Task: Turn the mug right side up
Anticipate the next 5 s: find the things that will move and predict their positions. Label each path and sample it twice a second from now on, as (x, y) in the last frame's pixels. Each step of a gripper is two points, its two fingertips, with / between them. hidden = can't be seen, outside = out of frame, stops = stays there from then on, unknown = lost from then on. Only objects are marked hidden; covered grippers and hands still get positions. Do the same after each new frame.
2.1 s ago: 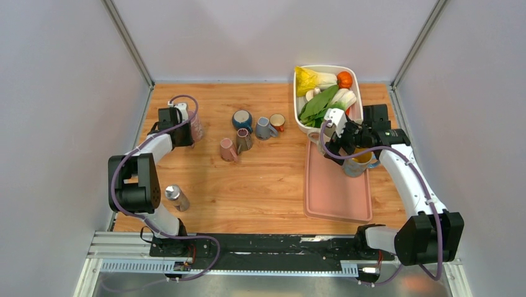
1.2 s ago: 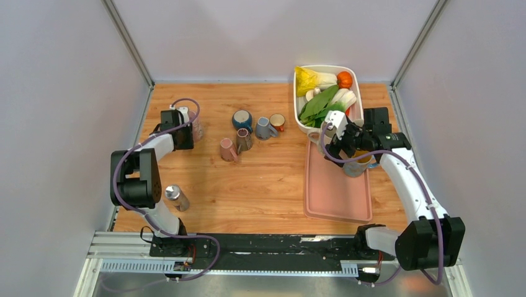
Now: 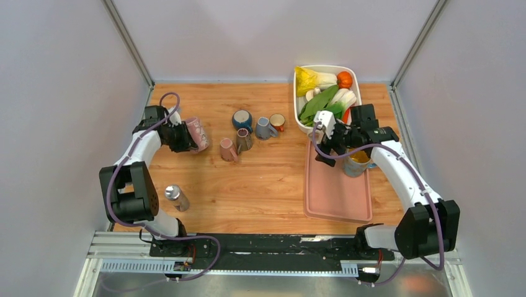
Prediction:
pink patterned mug: (196, 135) (200, 144) (202, 155) (208, 165) (214, 171) (225, 171) (249, 171) (272, 171) (265, 170) stops
robot's left gripper: (194, 148)/(197, 147) (194, 155)/(196, 153) (199, 164)/(201, 161) (209, 174)/(209, 171) (212, 174)/(212, 170) (212, 177)/(211, 163) (192, 157)/(201, 149) (203, 152)/(213, 161) (215, 151)/(222, 169) (241, 156)/(240, 172) (251, 155)/(248, 167)
robot's right gripper: (316, 159)/(324, 138) (280, 162)/(284, 141) (254, 167)/(253, 145) (228, 172)/(225, 149) (229, 178)/(226, 161) (224, 162)/(224, 161) (256, 156)/(256, 155) (274, 161)/(274, 159) (273, 160)/(271, 153) (291, 157)/(292, 132) (301, 146)/(312, 121)

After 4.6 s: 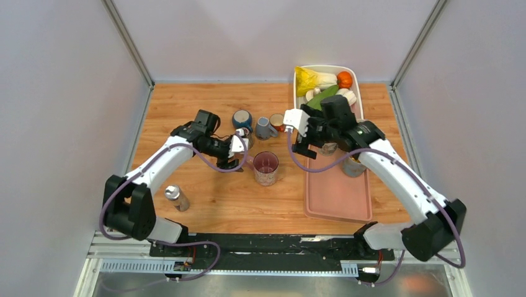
pink patterned mug: (265, 168) (265, 168) (266, 169) (275, 166) (311, 155) (328, 165) (330, 160) stops
robot's left gripper: (245, 156)/(243, 171) (251, 156)/(248, 167) (254, 170)/(253, 175) (256, 172)/(256, 175) (297, 156)/(296, 159) (314, 166)/(314, 170) (316, 161)/(316, 164) (317, 152)/(318, 159) (307, 153)/(309, 161) (275, 141)/(278, 150) (253, 133)/(258, 140)
robot's right gripper: (297, 150)/(302, 123) (302, 144)/(314, 120) (302, 143)/(315, 119) (304, 142)/(317, 118) (315, 112)/(338, 93) (326, 101)/(352, 88) (323, 106)/(348, 94) (323, 106)/(348, 94) (322, 106)/(348, 94) (319, 128)/(339, 110) (329, 166)/(338, 143)

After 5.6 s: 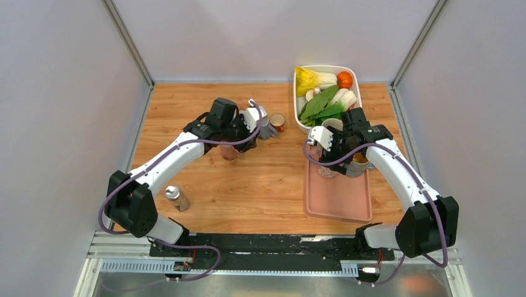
dark blue mug: hidden hidden (242, 121) (243, 121) (240, 122) (225, 128) (209, 142) (208, 159) (209, 162) (210, 164) (216, 172)
robot's left gripper: (252, 139)/(256, 146) (252, 139)/(256, 146) (240, 120)/(250, 127) (237, 102)/(247, 106) (234, 112)/(243, 114) (211, 121)/(220, 122) (192, 137)/(201, 138) (196, 155)/(202, 156) (192, 155)/(205, 158) (200, 151)/(207, 157) (207, 166)/(212, 167)
robot's right gripper: (332, 169)/(337, 147) (333, 166)/(338, 145) (320, 156)/(328, 133) (307, 144)/(319, 123) (307, 144)/(319, 124) (307, 145)/(319, 124) (307, 145)/(319, 125) (303, 148)/(314, 127) (297, 146)/(306, 124) (293, 147)/(302, 125) (295, 156)/(305, 134)

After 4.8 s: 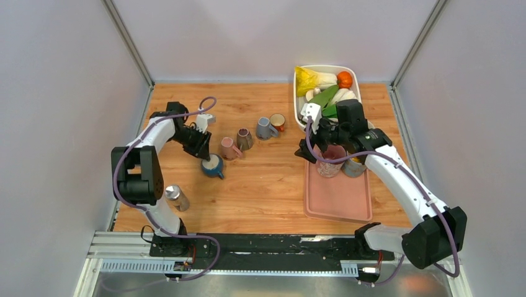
dark blue mug: (212, 166) (225, 180) (232, 182) (232, 183) (238, 181) (249, 175) (265, 154) (264, 156) (263, 154) (257, 162) (244, 175)
robot's left gripper: (205, 157)/(210, 160) (216, 177)/(220, 176) (211, 163)/(220, 162) (198, 154)/(208, 154) (196, 153)/(206, 153) (203, 147)/(215, 154) (229, 144)/(235, 161) (249, 148)/(252, 164) (257, 145)/(258, 148) (253, 152)/(253, 152) (240, 164)/(240, 164)
robot's right gripper: (295, 153)/(304, 131) (285, 161)/(295, 138) (264, 189)/(266, 169) (248, 199)/(248, 182) (245, 189)/(245, 187) (265, 181)/(266, 179) (274, 168)/(274, 168) (276, 169)/(275, 170) (273, 168)/(273, 168) (274, 159)/(274, 162) (279, 173)/(282, 154)

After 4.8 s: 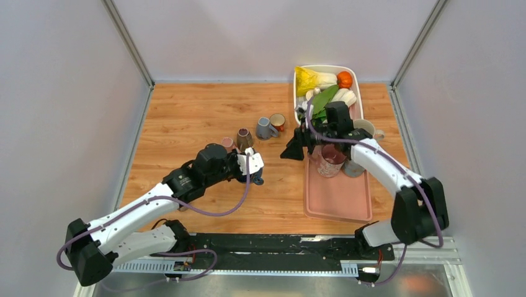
dark blue mug: (250, 171) (244, 174) (244, 170) (249, 167) (267, 164) (302, 176) (326, 188) (346, 182) (351, 183) stops
robot's left gripper: (245, 159)/(245, 159) (237, 162)/(237, 162) (239, 161)/(239, 161) (239, 160)/(239, 160) (230, 147)/(243, 157) (224, 140)/(237, 150) (226, 140)/(239, 150) stops
robot's right gripper: (280, 156)/(286, 146) (272, 186)/(271, 170) (263, 175)/(264, 162) (258, 171)/(258, 165) (271, 169)/(272, 166) (322, 183)/(323, 180) (338, 194)/(339, 191) (360, 187)/(361, 185) (367, 193)/(370, 187) (367, 198)/(373, 181) (352, 193)/(357, 178)

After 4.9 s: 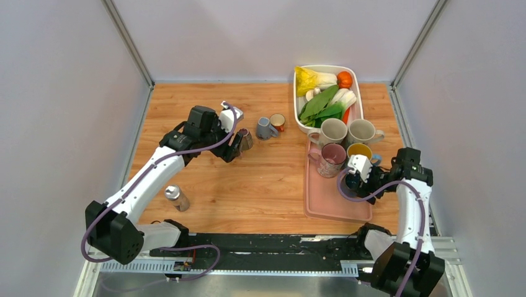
small plain pink mug: (229, 148) (229, 148) (229, 148) (229, 148) (229, 148) (229, 149) (230, 151) (230, 163) (232, 167) (237, 151) (242, 136)
robot's left gripper: (227, 143)/(239, 153) (225, 143)/(238, 153) (226, 143)/(238, 153) (226, 143)/(239, 153) (223, 138)/(237, 148) (214, 132)/(229, 136) (223, 140)/(234, 142) (223, 156)/(233, 158) (225, 156)/(236, 158) (193, 144)/(207, 144) (196, 143)/(211, 145)
robot's right gripper: (356, 194)/(361, 179) (346, 188)/(349, 181) (351, 192)/(352, 191) (355, 193)/(356, 189) (350, 180)/(356, 165) (302, 161)/(308, 144) (269, 172)/(272, 155) (258, 177)/(260, 161) (242, 178)/(245, 161) (239, 174)/(241, 168) (244, 158)/(245, 157)

